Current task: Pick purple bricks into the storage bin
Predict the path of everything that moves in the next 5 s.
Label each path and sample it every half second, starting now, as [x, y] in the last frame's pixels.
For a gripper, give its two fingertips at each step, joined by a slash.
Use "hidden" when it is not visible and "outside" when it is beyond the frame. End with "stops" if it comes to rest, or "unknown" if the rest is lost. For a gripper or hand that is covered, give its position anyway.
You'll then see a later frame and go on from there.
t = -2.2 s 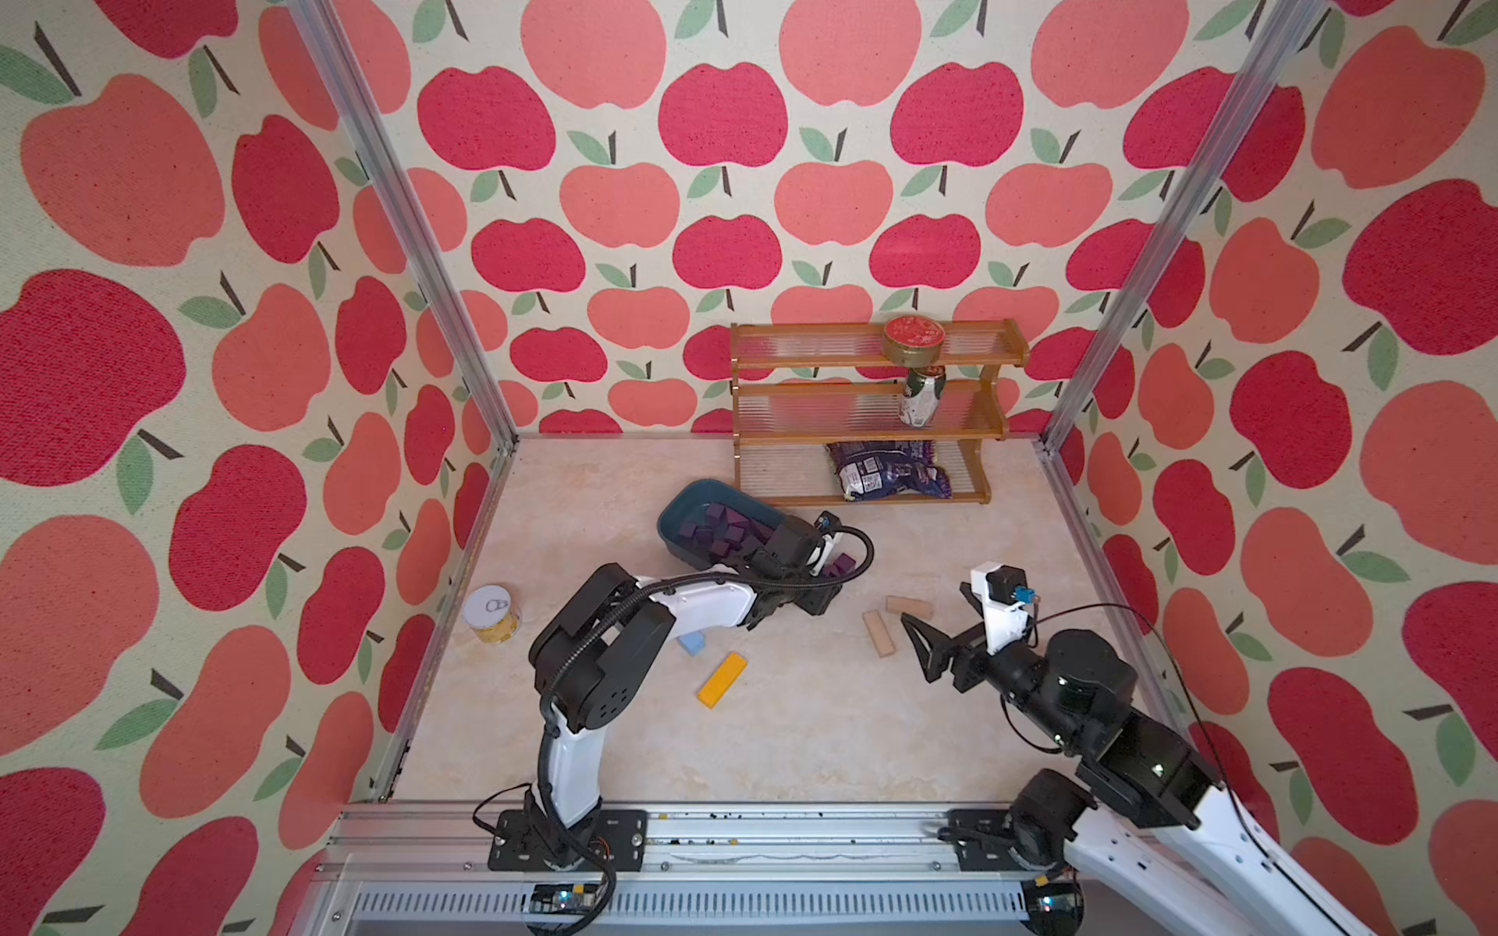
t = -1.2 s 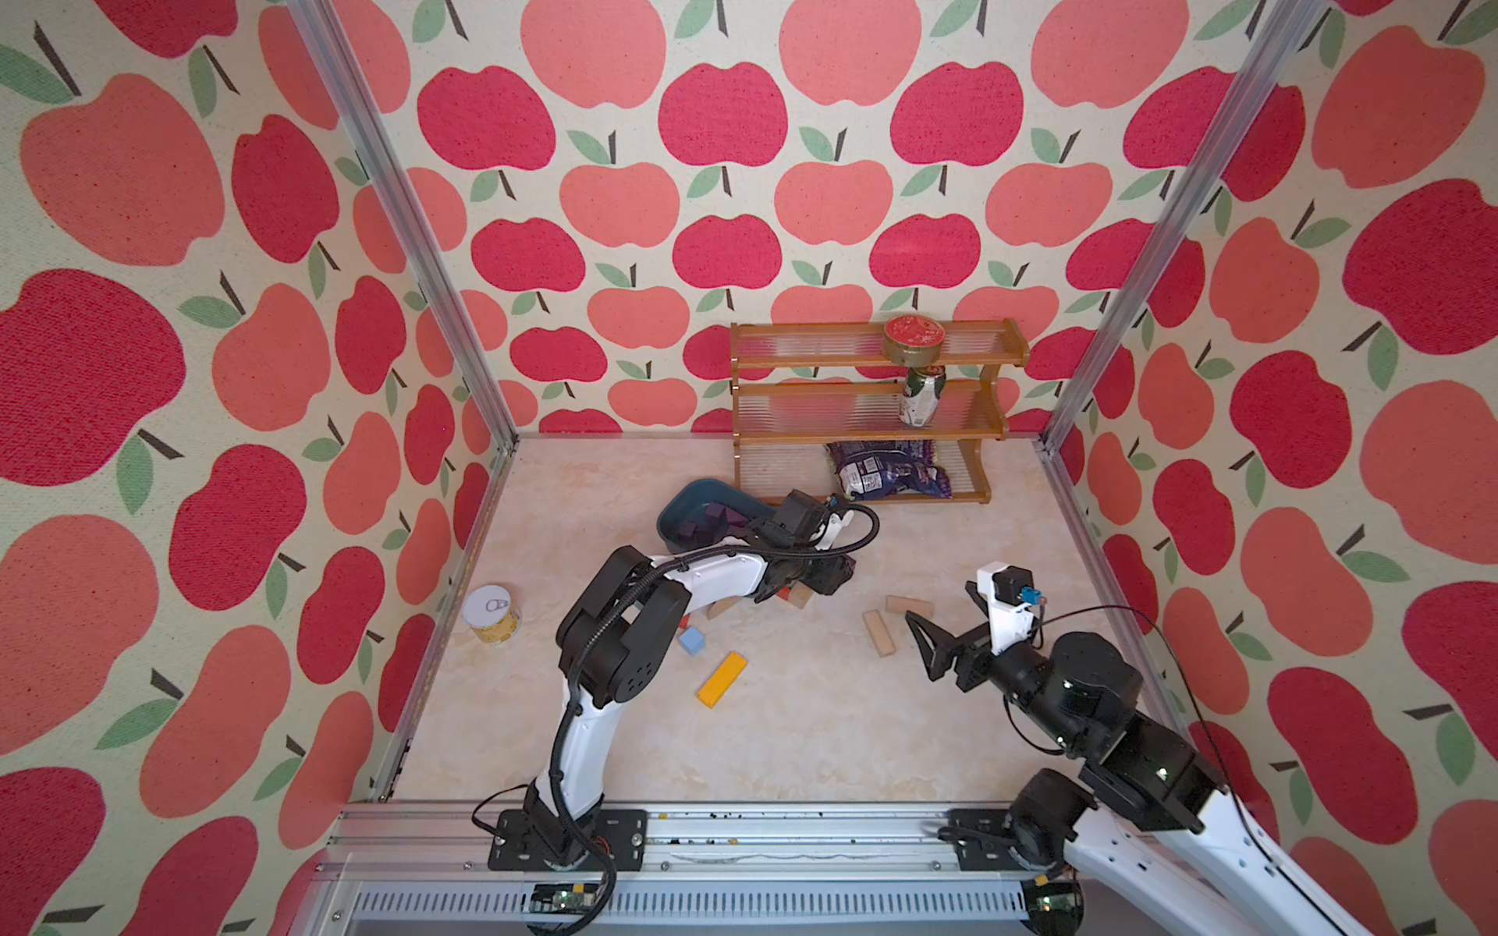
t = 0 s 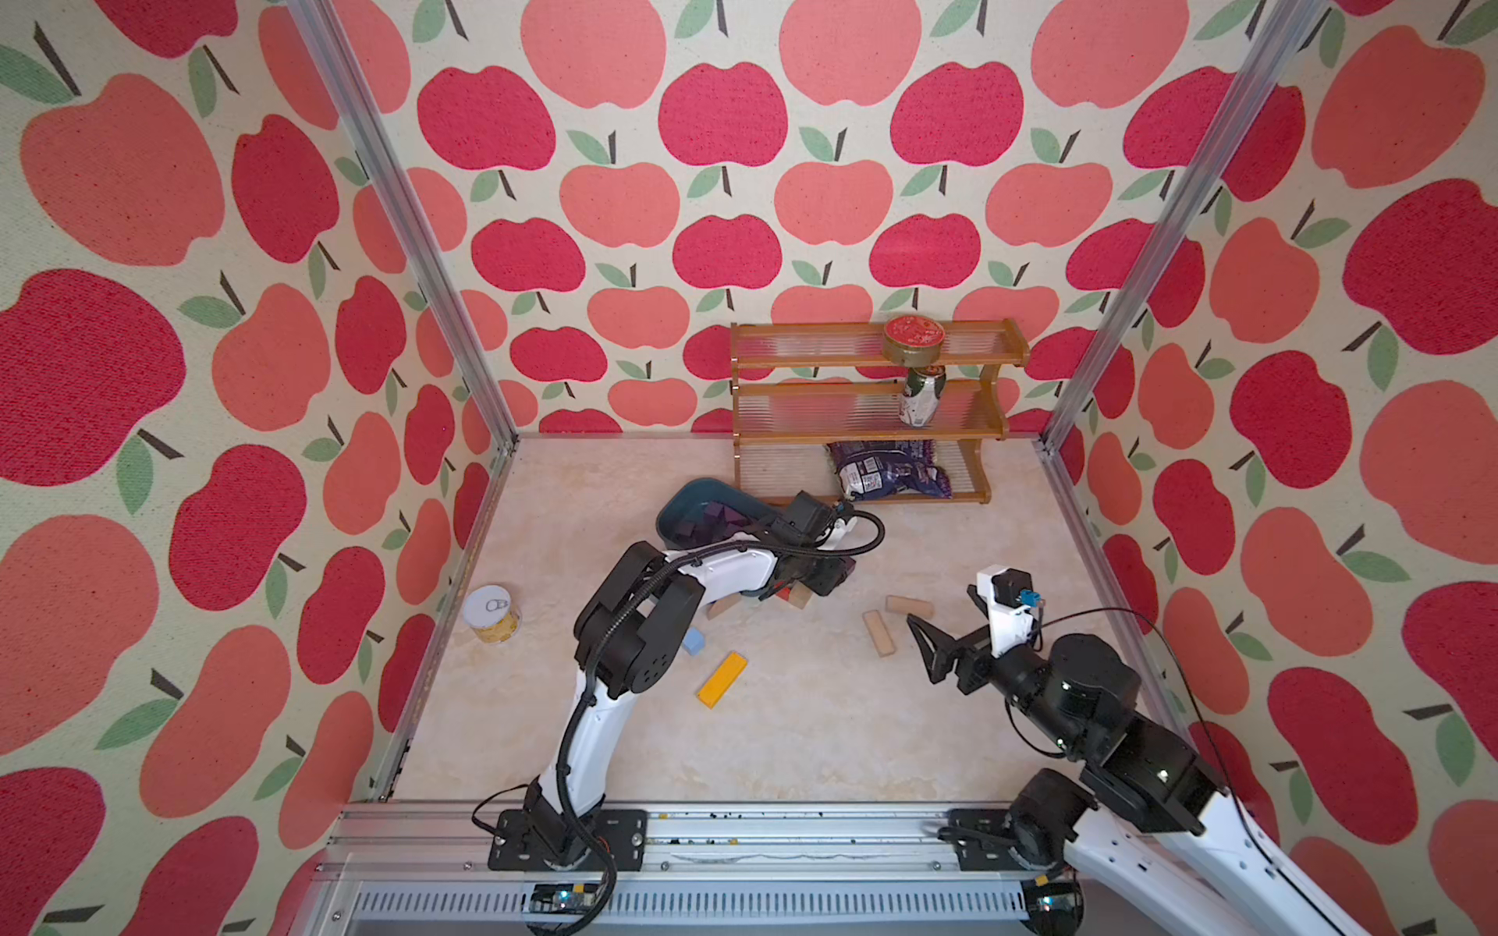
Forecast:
robot's left gripper: [825, 563]/[844, 577] [820, 568]/[838, 582] [819, 569]/[837, 584] [818, 566]/[838, 585] [822, 568]/[836, 586] [825, 570]/[834, 583] [827, 568]/[837, 581] [826, 545]/[837, 557] [780, 496]/[793, 506] [688, 494]/[704, 500] [670, 514]/[701, 523]

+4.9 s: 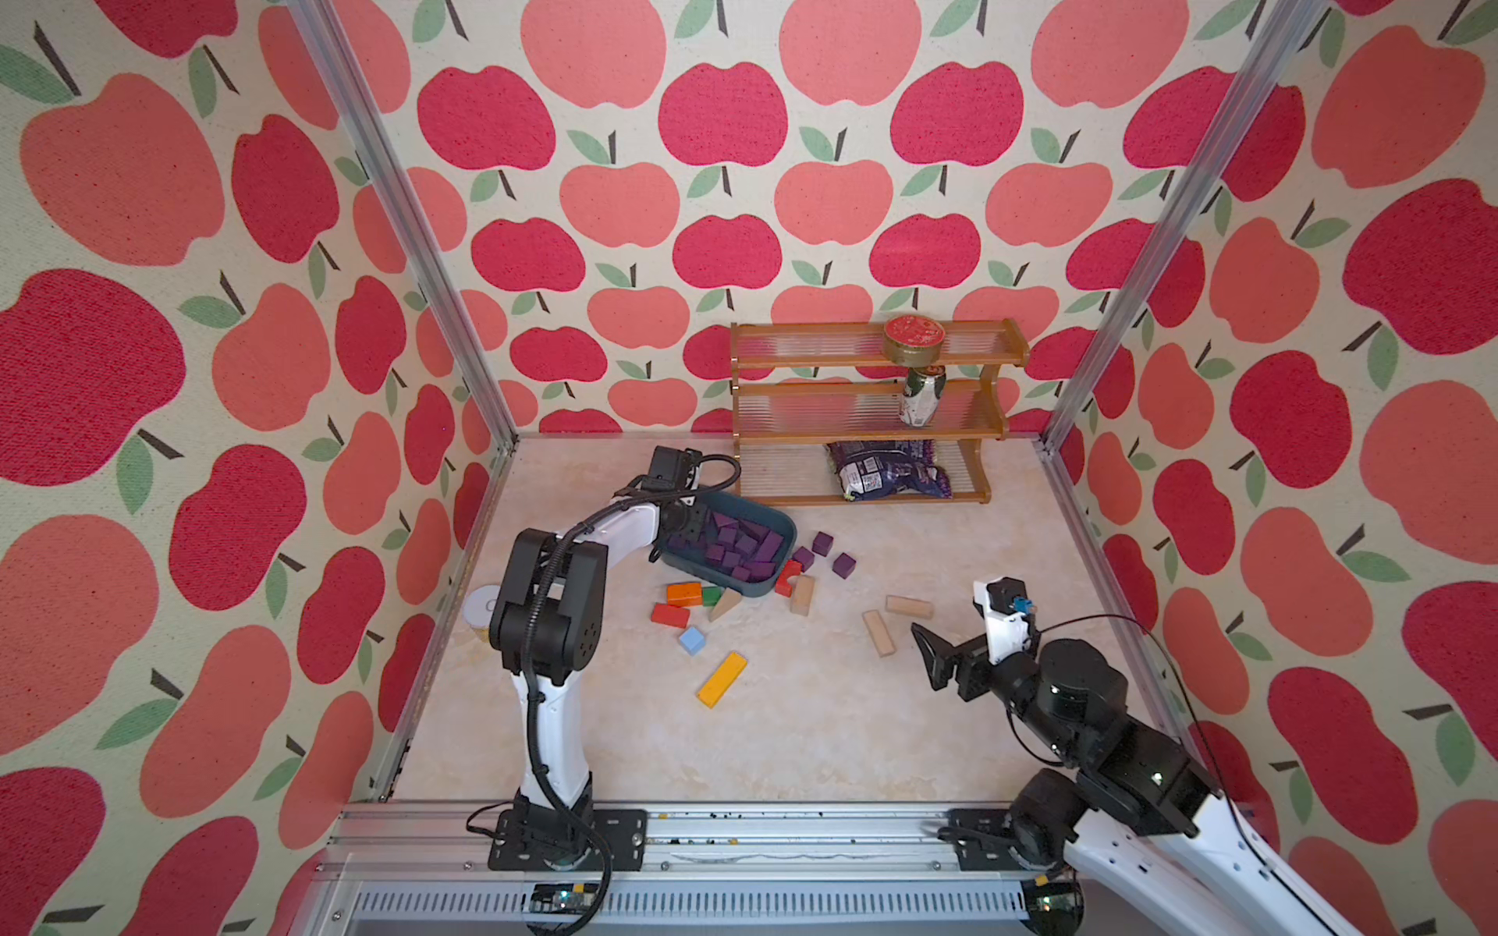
robot's left gripper: [678, 515]/[697, 520] [660, 492]/[711, 507] [693, 534]/[750, 560] [662, 586]/[721, 610] [669, 589]/[727, 612] [670, 588]/[728, 610] [671, 591]/[729, 611] [669, 590]/[726, 610] [659, 591]/[717, 608] stops
robot's right gripper: [912, 626]/[971, 602] [905, 624]/[963, 600] [876, 611]/[932, 590] [865, 585]/[922, 571] [871, 586]/[929, 577] [861, 575]/[918, 569] [863, 564]/[920, 563] [881, 559]/[939, 565] [898, 552]/[957, 561] [910, 562]/[956, 568] [874, 568]/[911, 571]

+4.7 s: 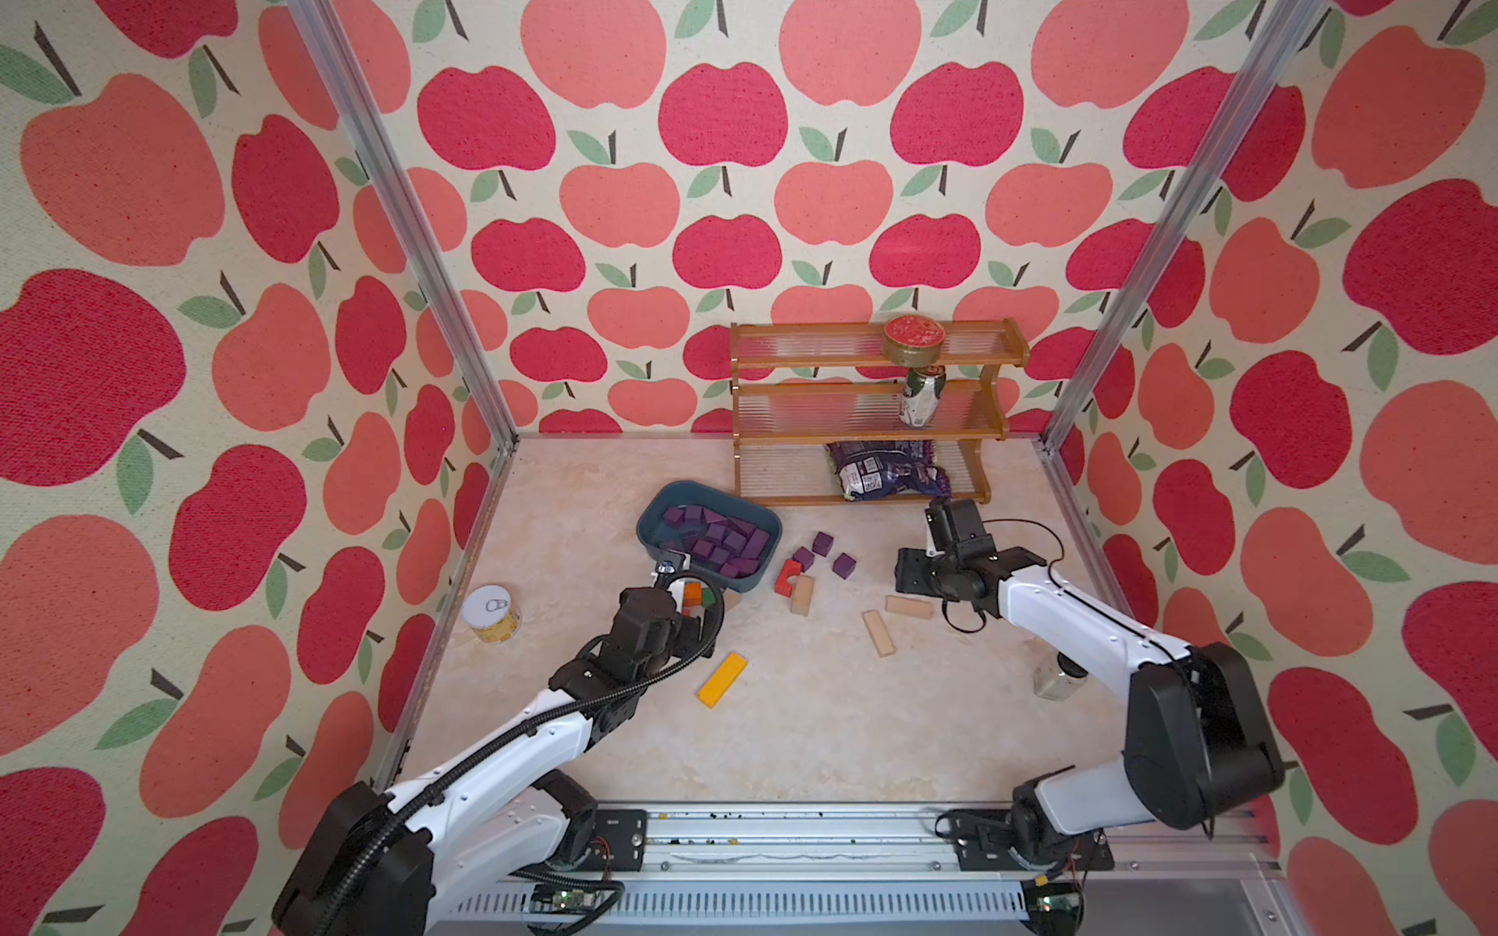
robot's right gripper: [897, 571]/[936, 575] [859, 560]/[894, 561] [840, 557]/[875, 552] [831, 560]/[863, 554] [833, 563]/[863, 557] [834, 557]/[859, 552] [835, 563]/[857, 558] [837, 567]/[858, 562] [840, 573]/[862, 568] [845, 576]/[861, 572] [806, 555]/[822, 549]

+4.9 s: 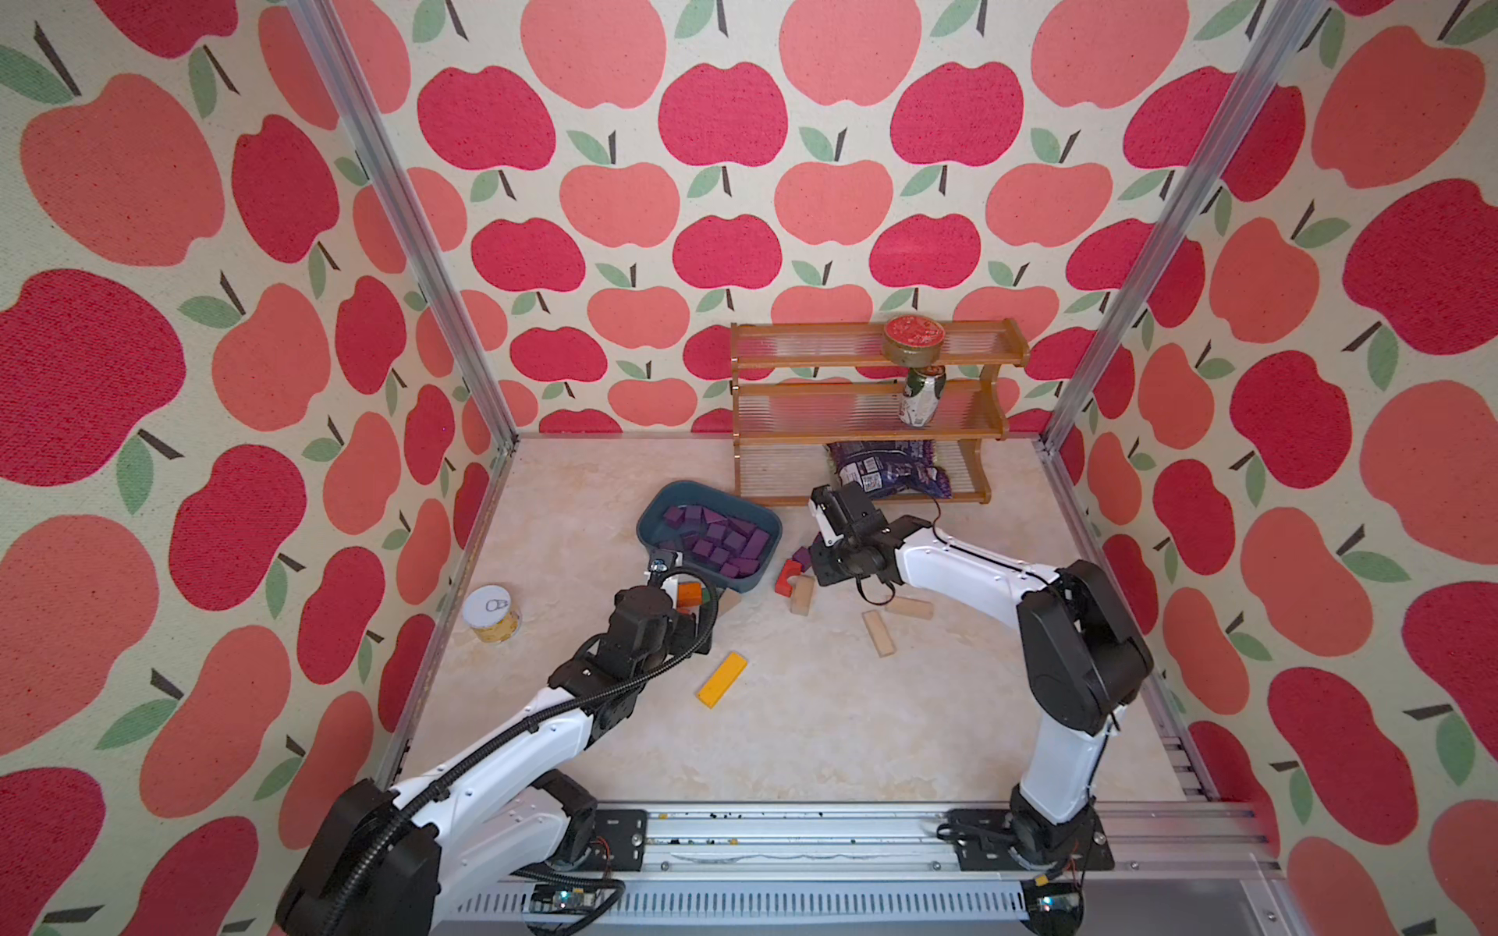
robot's left gripper: [652, 592]/[711, 604] [638, 591]/[698, 597] [620, 593]/[681, 593] [588, 597]/[651, 590] stops
robot's right gripper: [816, 564]/[833, 559] [777, 511]/[794, 507] [738, 508]/[753, 503] [709, 506]/[723, 501] [702, 520]/[715, 515] [711, 518]/[725, 513] [718, 520]/[734, 514] [723, 524]/[736, 519] stops

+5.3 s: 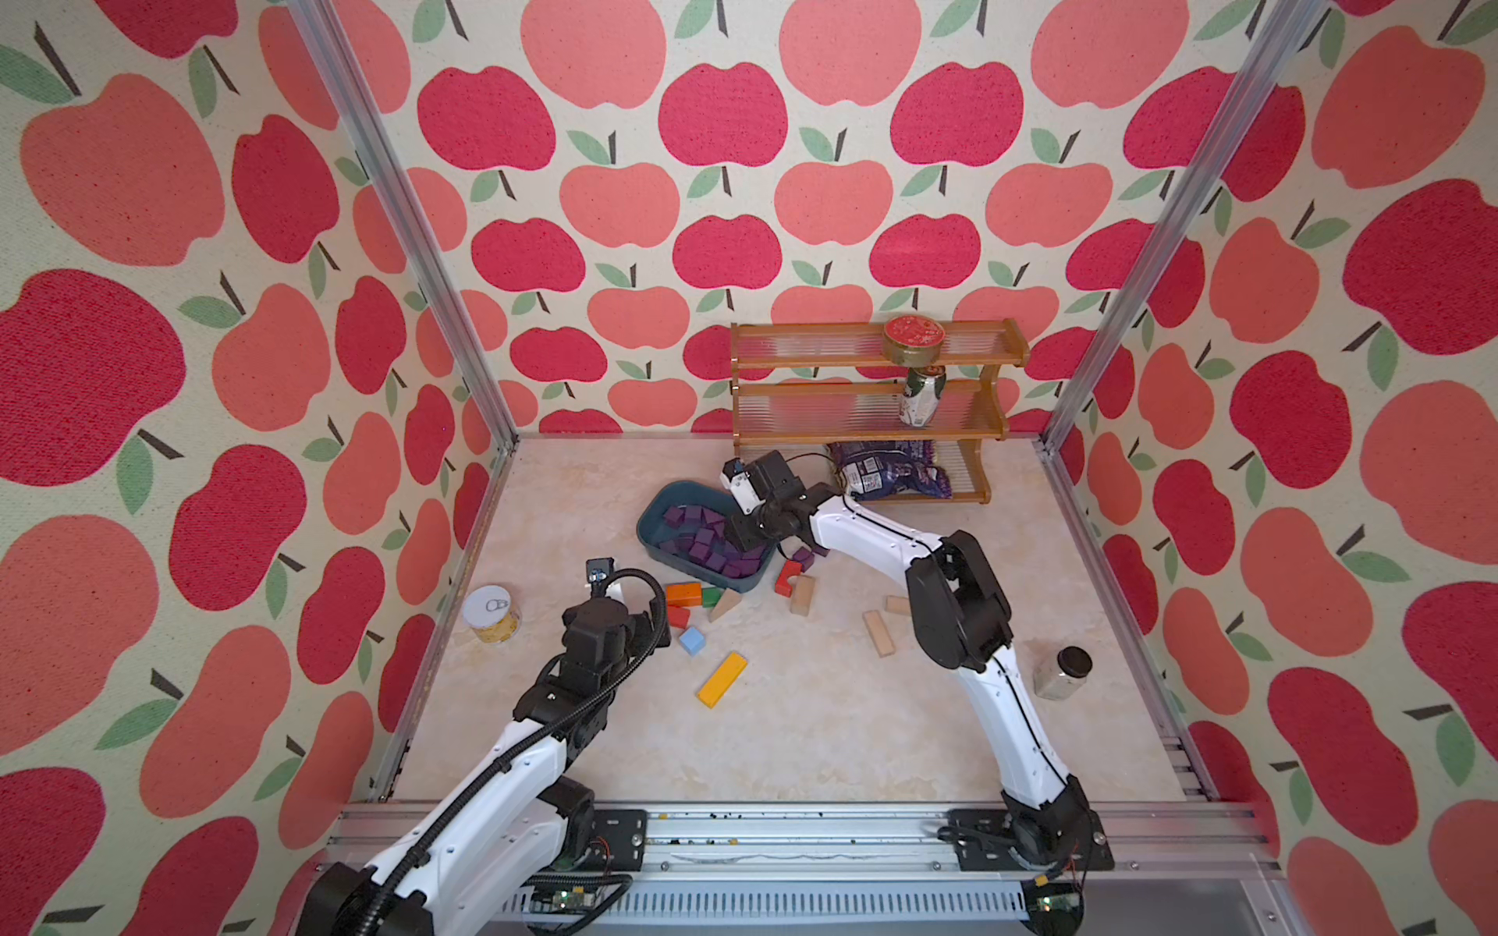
robot's right gripper: [725, 534]/[747, 523] [747, 510]/[772, 497] [805, 519]/[832, 512] [809, 537]/[836, 530] [811, 537]/[837, 531] [811, 541]/[835, 535] [813, 543]/[833, 538] stops

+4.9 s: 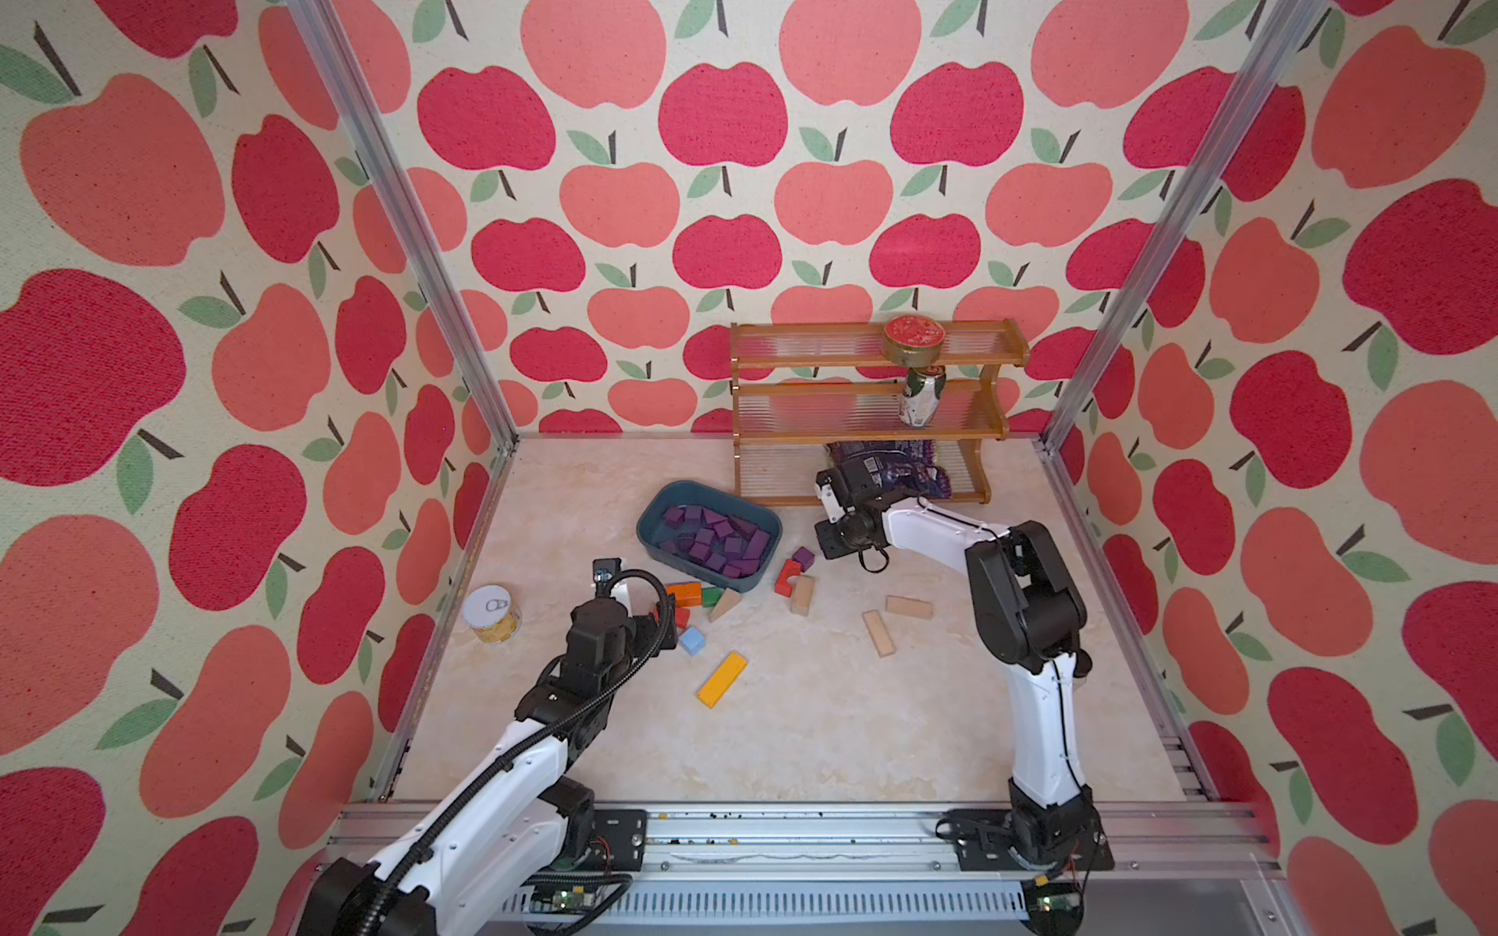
robot's right gripper: [823, 544]/[839, 539] [814, 538]/[830, 533] [764, 505]/[780, 498] [747, 524]/[762, 518] [748, 529]/[763, 524] [755, 536]/[769, 530] [768, 549]/[783, 543] [770, 554]/[785, 548] [767, 552]/[782, 546] [762, 548]/[777, 542] [755, 541]/[770, 534]

